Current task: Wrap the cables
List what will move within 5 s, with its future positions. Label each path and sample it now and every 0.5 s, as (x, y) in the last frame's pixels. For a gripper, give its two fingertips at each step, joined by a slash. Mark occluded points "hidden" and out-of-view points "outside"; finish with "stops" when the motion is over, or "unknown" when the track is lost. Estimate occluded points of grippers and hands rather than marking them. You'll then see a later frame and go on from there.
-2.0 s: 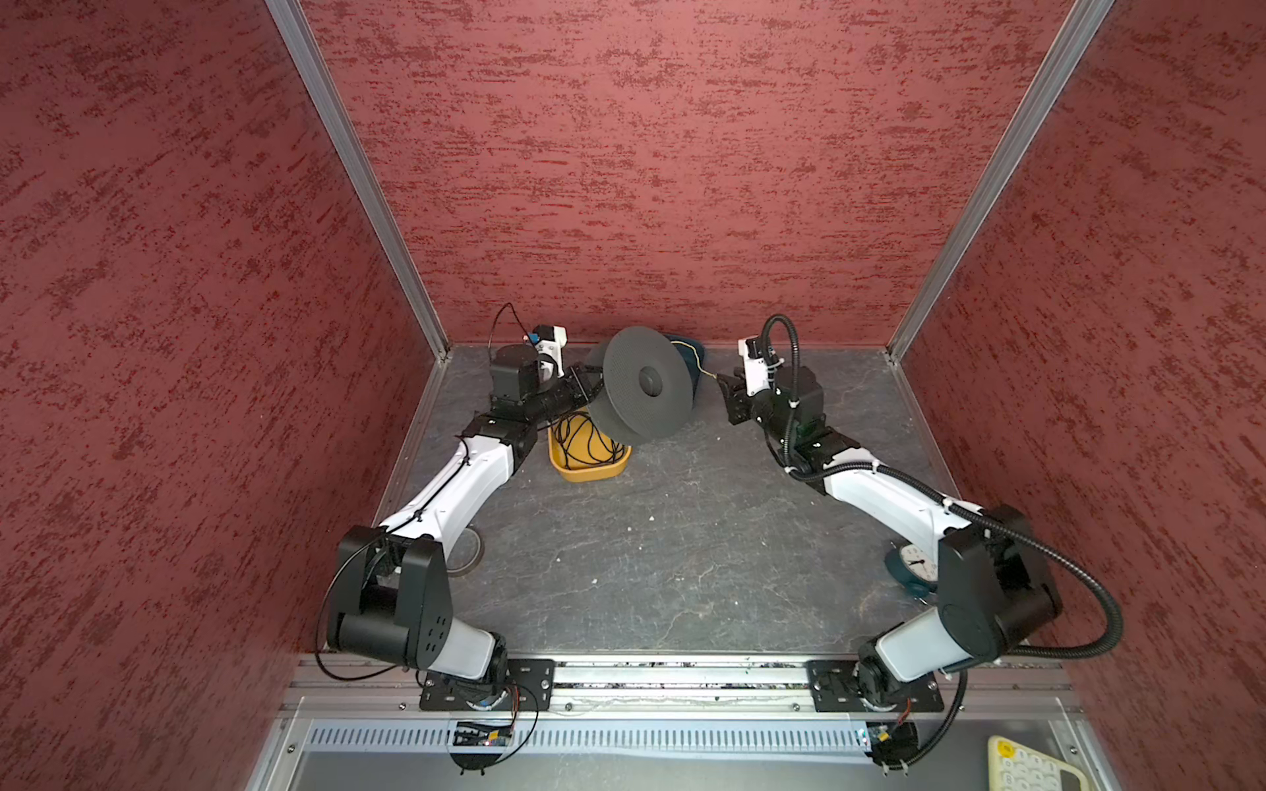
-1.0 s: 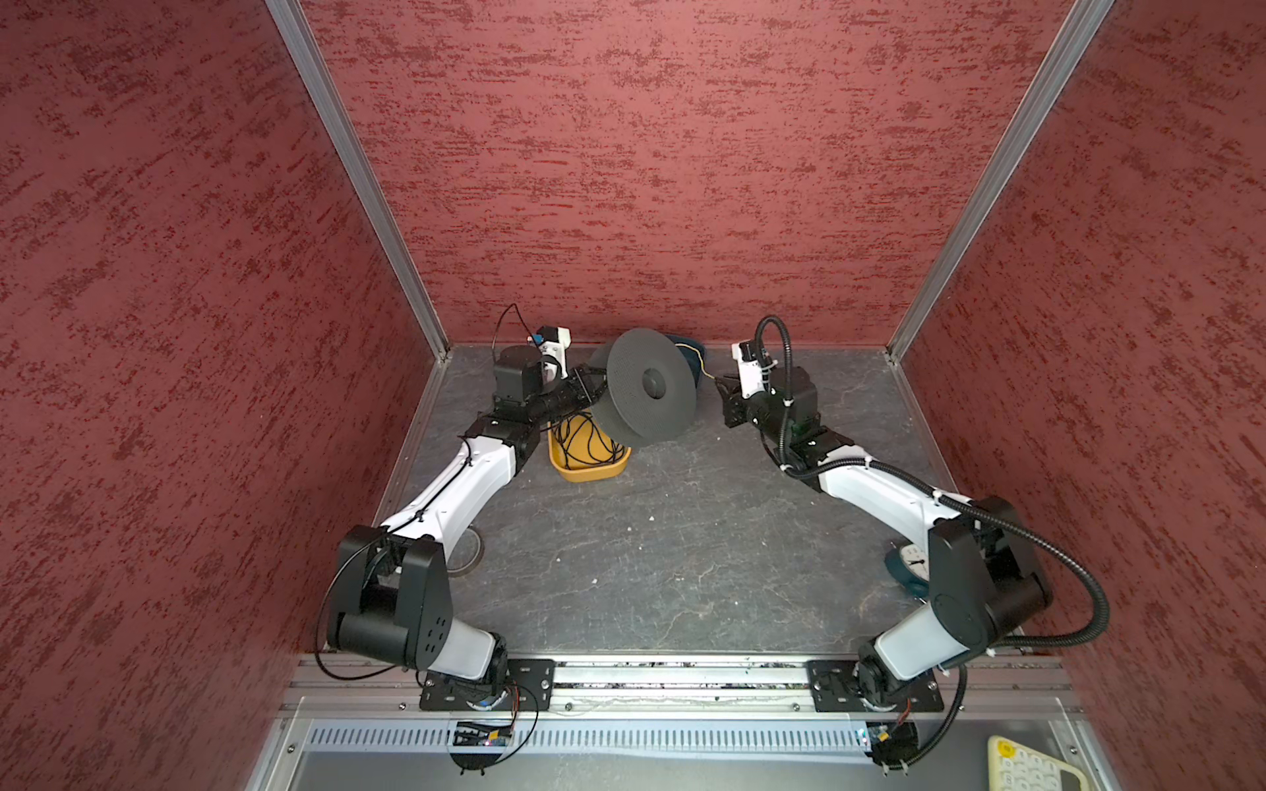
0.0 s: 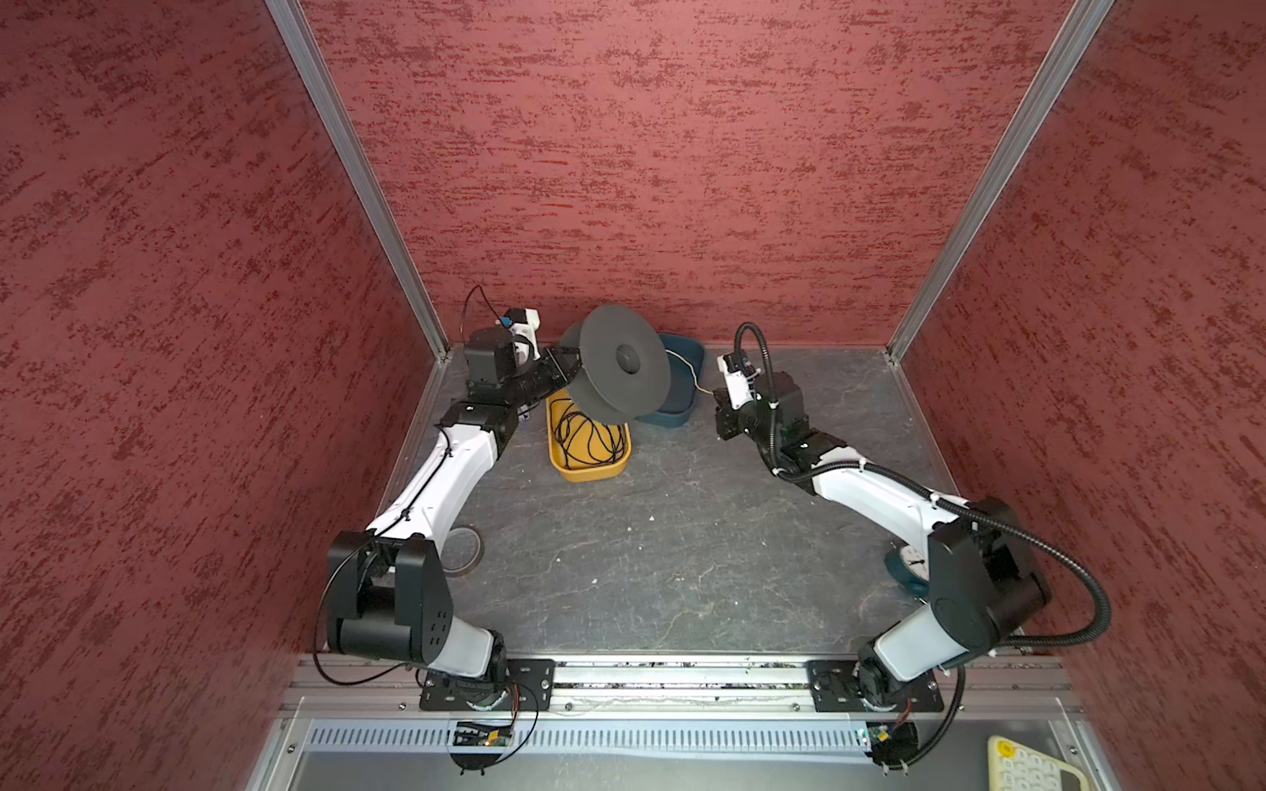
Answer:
dark grey spool: (613, 364) (595, 354) (617, 356) (655, 370) (674, 387) (667, 398) (663, 399) (669, 411) (675, 409) (683, 401) (672, 376)
thin yellow cable: (678, 360) (625, 372) (613, 380) hidden (641, 399) (651, 388) (655, 384) (661, 384) (677, 397) (683, 409) (675, 382)
robot's left gripper: (583, 354)/(584, 353) (564, 349)/(566, 348) (590, 346)/(592, 345) (625, 358)/(627, 358) (632, 372)/(634, 372) (644, 379)/(646, 379) (644, 384)/(646, 385) (645, 389)/(647, 390) (649, 384)/(650, 385) (653, 377)/(653, 377) (644, 355)/(644, 355)
robot's right gripper: (714, 394)/(714, 394) (682, 432)/(682, 432) (635, 455)/(635, 455) (623, 412)/(623, 412) (645, 401)/(645, 401) (661, 359)/(661, 359) (677, 347)/(677, 347) (697, 362)/(697, 362) (701, 369)/(701, 369) (704, 379)/(704, 379) (695, 353)/(695, 353)

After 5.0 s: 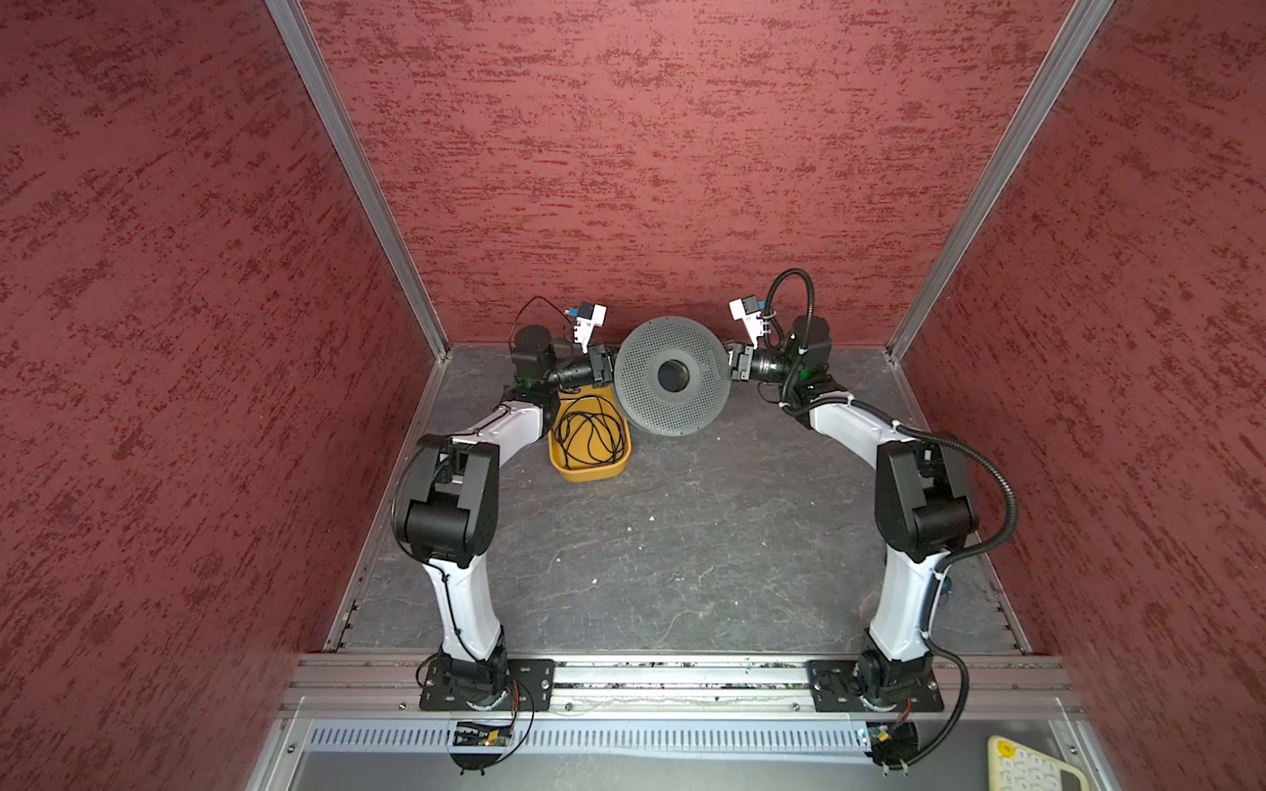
dark grey spool: (672, 376) (653, 364) (646, 362) (652, 368) (661, 372) (664, 375) (665, 377) (669, 378) (671, 378) (681, 381) (719, 388)
thin yellow cable: (675, 382) (661, 370) (653, 369) (653, 376) (661, 382) (664, 385) (665, 387) (669, 388) (671, 388) (679, 391) (717, 398)
robot's left gripper: (644, 355)/(644, 355) (624, 349)/(624, 348) (616, 353)/(617, 353) (617, 359)/(617, 358) (633, 368)/(633, 366) (636, 370)/(637, 369) (636, 372)/(636, 370) (647, 375)/(647, 374) (649, 372)/(649, 371) (639, 387)/(648, 373) (624, 393)/(637, 375)
robot's right gripper: (695, 353)/(695, 353) (710, 344)/(711, 344) (723, 351)/(728, 353) (720, 386)/(729, 388) (720, 375)/(722, 378) (712, 379)/(715, 382) (717, 380)/(724, 385) (711, 376)/(711, 379) (712, 378)/(712, 378) (719, 377)/(719, 377) (755, 382)/(755, 383)

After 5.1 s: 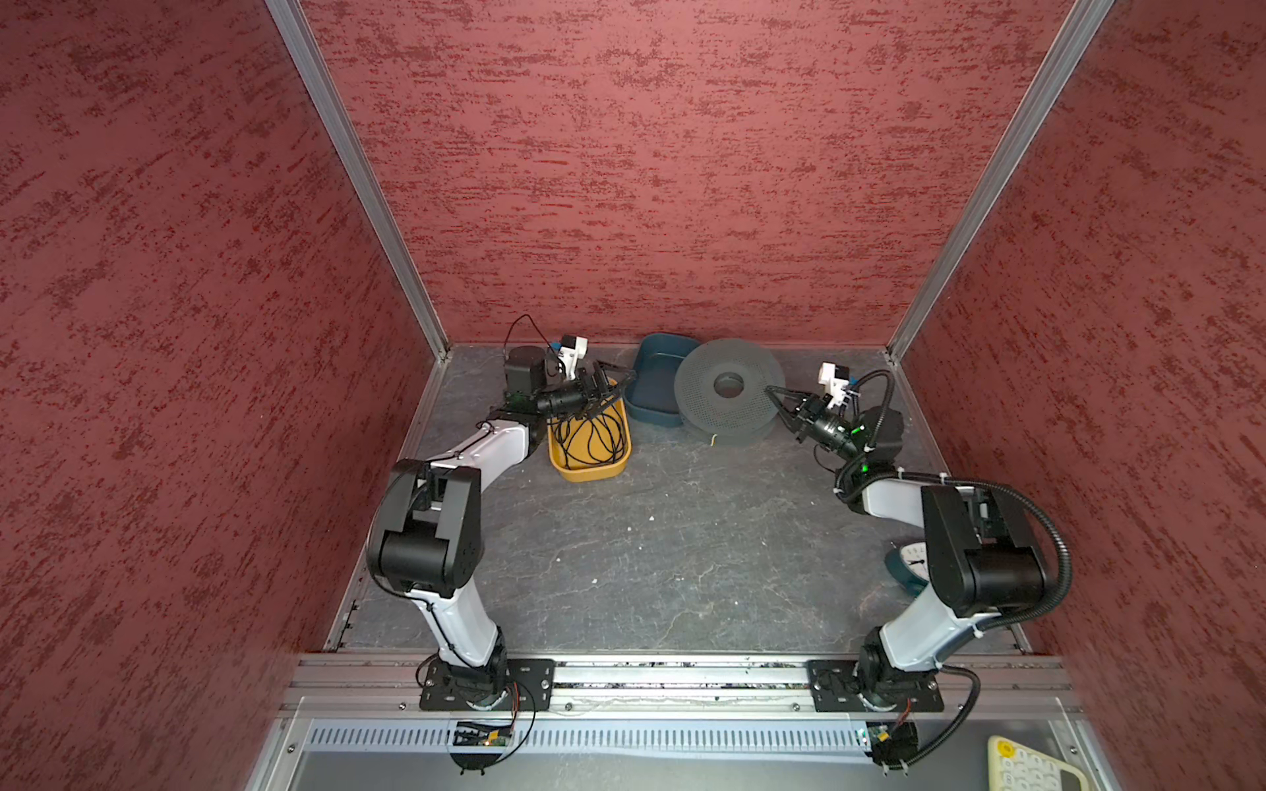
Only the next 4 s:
dark grey spool: (728, 390) (751, 416) (759, 429) (767, 437) stops
thin yellow cable: (726, 399) (749, 426) (757, 439) (765, 447) stops
robot's left gripper: (621, 393)/(635, 375) (602, 415)/(621, 398) (589, 422)/(610, 406) (574, 433)/(596, 415) (511, 439)/(552, 426) (488, 455)/(534, 448) (487, 448)/(534, 441) stops
robot's right gripper: (768, 387)/(768, 387) (795, 415)/(795, 415) (794, 431)/(794, 431) (802, 433)/(807, 446) (837, 417)/(864, 438) (845, 408)/(888, 423) (839, 433)/(888, 442) (822, 450)/(869, 455) (832, 439)/(879, 449)

